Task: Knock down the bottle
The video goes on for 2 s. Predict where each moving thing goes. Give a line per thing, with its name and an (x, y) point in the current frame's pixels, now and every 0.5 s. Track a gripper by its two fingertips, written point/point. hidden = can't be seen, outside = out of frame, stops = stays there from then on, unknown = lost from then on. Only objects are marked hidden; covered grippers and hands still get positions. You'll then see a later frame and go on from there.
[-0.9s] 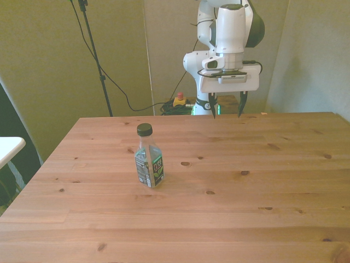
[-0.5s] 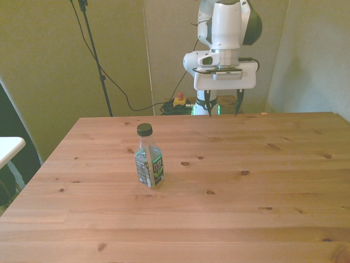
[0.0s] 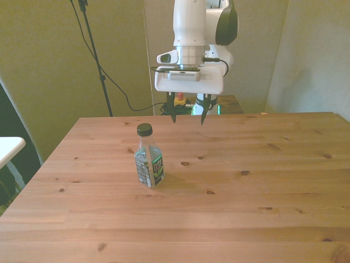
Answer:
clear plastic bottle with dark cap: (149, 159) (149, 159) (146, 161) (144, 162) (142, 163)
robot gripper: (174, 123)/(201, 125) (166, 130)/(190, 134) (156, 134)/(172, 137) (146, 137)/(155, 139) (136, 141)/(138, 142)

